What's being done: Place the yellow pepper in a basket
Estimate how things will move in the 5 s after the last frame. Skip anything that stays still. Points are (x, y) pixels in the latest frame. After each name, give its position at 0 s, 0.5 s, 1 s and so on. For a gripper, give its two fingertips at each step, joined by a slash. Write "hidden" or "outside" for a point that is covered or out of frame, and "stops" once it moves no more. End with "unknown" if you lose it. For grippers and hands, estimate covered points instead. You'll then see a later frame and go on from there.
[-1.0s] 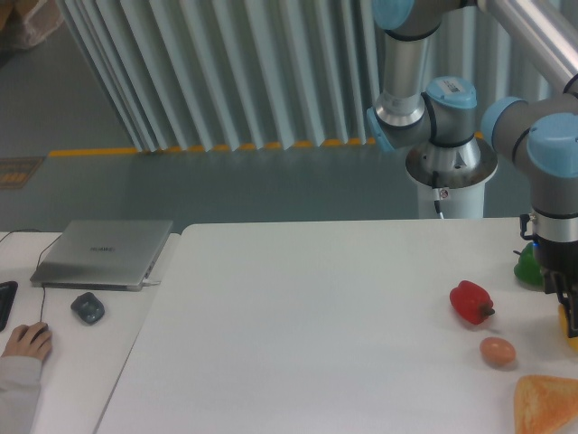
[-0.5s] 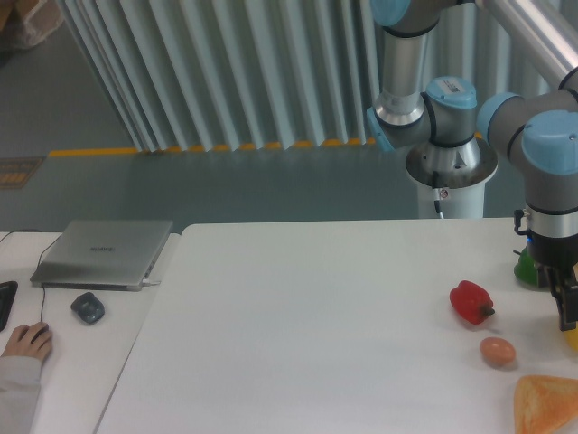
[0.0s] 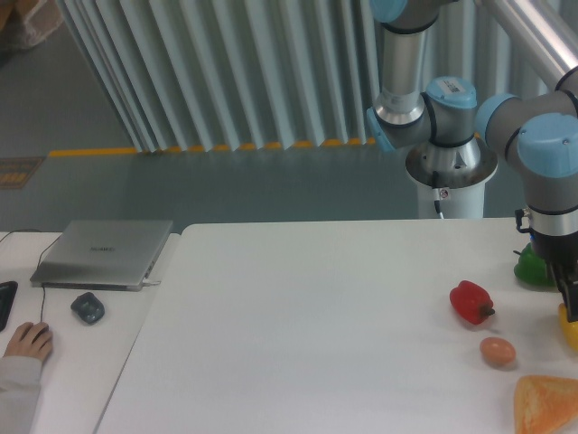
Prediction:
yellow bell pepper: (576, 327) (576, 327) (576, 327) hidden hidden hidden hidden (567, 318) (551, 309) (537, 300) (538, 297)
gripper: (576, 320)/(554, 279) outside/(569, 274) outside outside outside outside outside outside outside outside (516, 304)/(526, 260)

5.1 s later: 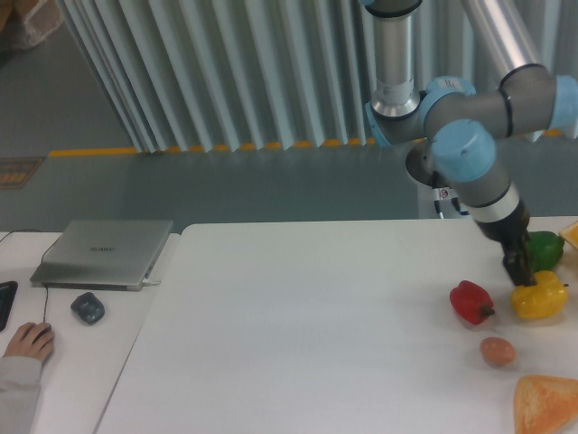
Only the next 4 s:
gripper: (519, 289)/(519, 246) outside/(545, 254) (566, 296)/(531, 264) (564, 307)/(530, 273) (566, 300)/(552, 287) outside outside outside outside

